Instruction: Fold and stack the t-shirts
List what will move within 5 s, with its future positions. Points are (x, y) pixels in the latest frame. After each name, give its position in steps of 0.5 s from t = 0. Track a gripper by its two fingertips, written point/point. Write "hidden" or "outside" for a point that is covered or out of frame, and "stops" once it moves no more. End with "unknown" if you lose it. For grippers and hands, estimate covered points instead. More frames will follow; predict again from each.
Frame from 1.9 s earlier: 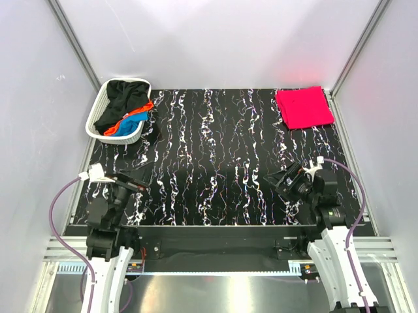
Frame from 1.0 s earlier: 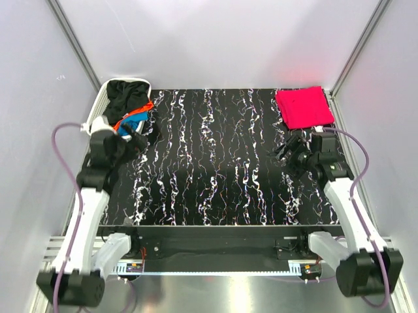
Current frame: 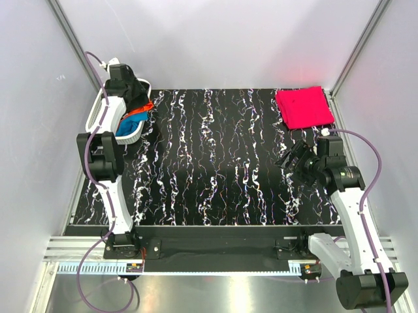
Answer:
black t-shirt: (125, 98) (122, 79) (114, 51) (178, 184) (192, 213) (194, 210) (200, 197) (205, 170) (217, 147) (223, 173) (223, 175)
left gripper: (138, 93)/(142, 93) (121, 49)/(124, 50) outside (176, 149)/(191, 136) (178, 193)/(190, 185) (168, 205)/(176, 200) (167, 181)/(172, 178) (163, 149)/(166, 147) (163, 148)/(165, 147) (161, 157)/(173, 155) (166, 159)/(182, 157)
right gripper: (275, 164)/(290, 175) (275, 163)/(290, 174) (275, 162)/(290, 173) (273, 167)/(288, 180) (251, 187)/(267, 196) (233, 180)/(247, 188) (242, 161)/(249, 166) (251, 136)/(254, 138) (275, 161)/(277, 164) (264, 165)/(278, 172) (248, 127)/(262, 135)

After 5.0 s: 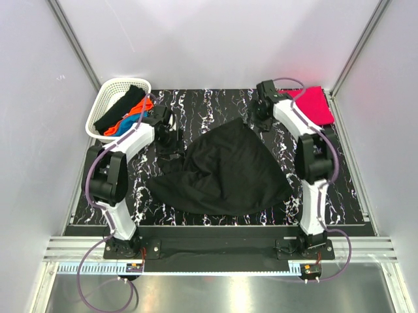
black t-shirt: (223, 175) (223, 175) (223, 175) (225, 168) (209, 126) (215, 138) (218, 145) (221, 133) (236, 134) (246, 134) (248, 134)
left gripper: (166, 159)/(182, 157) (158, 171)/(172, 169) (161, 169)/(167, 167) (161, 145)/(163, 144) (140, 102)/(142, 100) (122, 101)/(123, 99) (124, 80)/(125, 78) (141, 69)/(143, 67) (184, 79)/(188, 77) (167, 110)/(180, 107) (174, 152)/(187, 147)
right gripper: (247, 124)/(261, 132) (233, 117)/(246, 120) (238, 119)/(244, 120) (249, 109)/(251, 109) (286, 81)/(288, 84) (324, 108)/(325, 110) (322, 111)/(323, 114) (316, 112)/(318, 114) (293, 105)/(296, 107) (289, 117)/(301, 120) (277, 147)/(293, 153)

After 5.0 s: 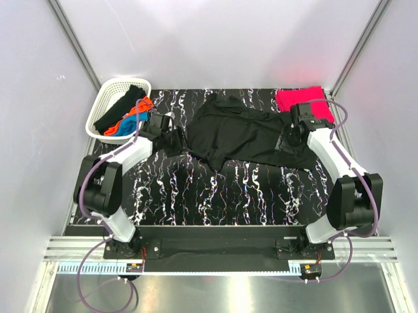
black t-shirt: (248, 134) (248, 134) (237, 146) stops
left gripper: (175, 156)/(188, 151) (186, 155)/(191, 152) (179, 164)/(182, 162) (190, 147)/(201, 144) (176, 159)/(187, 160) (179, 159)/(188, 158) (183, 157)/(190, 156) (183, 157)/(189, 155) (182, 156)/(187, 155) stops
right gripper: (276, 149)/(292, 156) (273, 153)/(290, 159) (274, 159)/(291, 165) (275, 164)/(292, 170) (273, 169)/(290, 173) (272, 168)/(289, 173) (272, 167)/(289, 172) (273, 165)/(290, 171) (287, 162)/(300, 172) (308, 168)/(316, 180) (299, 173)/(304, 180)

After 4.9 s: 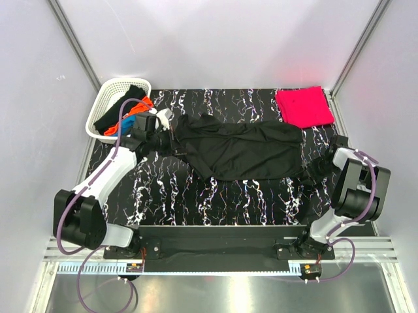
black t-shirt: (238, 149) (237, 147) (227, 146) (214, 161) (189, 192) (221, 178) (236, 128) (216, 127) (206, 172) (224, 182) (229, 185)
left gripper: (184, 155)/(187, 153) (178, 150)/(181, 148) (163, 136)/(165, 133) (127, 133)/(129, 131) (77, 153)/(79, 151) (163, 92)/(165, 91) (163, 57)/(165, 55) (108, 67)/(110, 66) (104, 71)/(106, 69) (166, 96)/(168, 94) (182, 108)/(184, 106)
right gripper: (299, 174)/(306, 183) (300, 169)/(302, 172) (303, 155)/(305, 157) (306, 147)/(307, 149) (311, 156)/(312, 158) (308, 137)/(310, 139) (317, 124)/(318, 126) (333, 133)/(334, 135) (334, 140)/(335, 143) (311, 140)/(312, 143) (302, 138)/(304, 141)

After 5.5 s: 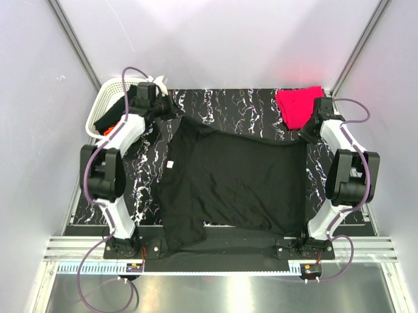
black t-shirt: (230, 184) (229, 191) (229, 193) (229, 193) (229, 193) (229, 193) (229, 181) (228, 169) stops
left gripper: (181, 115)/(183, 113) (171, 140)/(173, 138) (169, 156)/(171, 154) (162, 167)/(171, 164) (168, 153)/(180, 150) (177, 153)/(183, 153) (178, 144)/(182, 143) (171, 143)/(179, 142) (162, 173)/(176, 170) (161, 215)/(173, 206) (171, 212)/(176, 208)
right gripper: (299, 136)/(301, 138) (300, 155)/(302, 158) (298, 165)/(300, 168) (296, 167)/(304, 176) (293, 157)/(303, 165) (294, 159)/(299, 163) (292, 150)/(296, 153) (292, 142)/(299, 149) (297, 154)/(307, 166) (290, 176)/(301, 187) (287, 178)/(299, 188)

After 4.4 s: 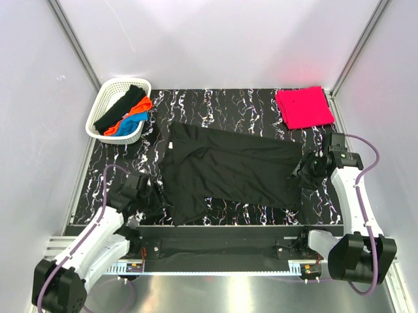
black t-shirt: (228, 169) (228, 169) (228, 169) (229, 168) (230, 167) (230, 167) (231, 167) (232, 163) (234, 157) (233, 155) (232, 154)
left gripper: (160, 215)/(172, 206) (169, 212)/(176, 207) (170, 205)/(173, 203) (170, 198)/(172, 195) (175, 190)/(178, 188) (175, 190)/(178, 188) (174, 189)/(177, 187) (176, 178)/(178, 176) (179, 150)/(181, 148) (177, 136)/(180, 134) (176, 133)/(178, 131)
right gripper: (291, 175)/(302, 186) (288, 178)/(299, 188) (292, 180)/(302, 190) (294, 189)/(303, 199) (291, 195)/(299, 206) (286, 198)/(293, 206) (288, 198)/(293, 203) (292, 190)/(295, 193) (293, 170)/(296, 172) (292, 159)/(294, 161) (290, 155)/(293, 157)

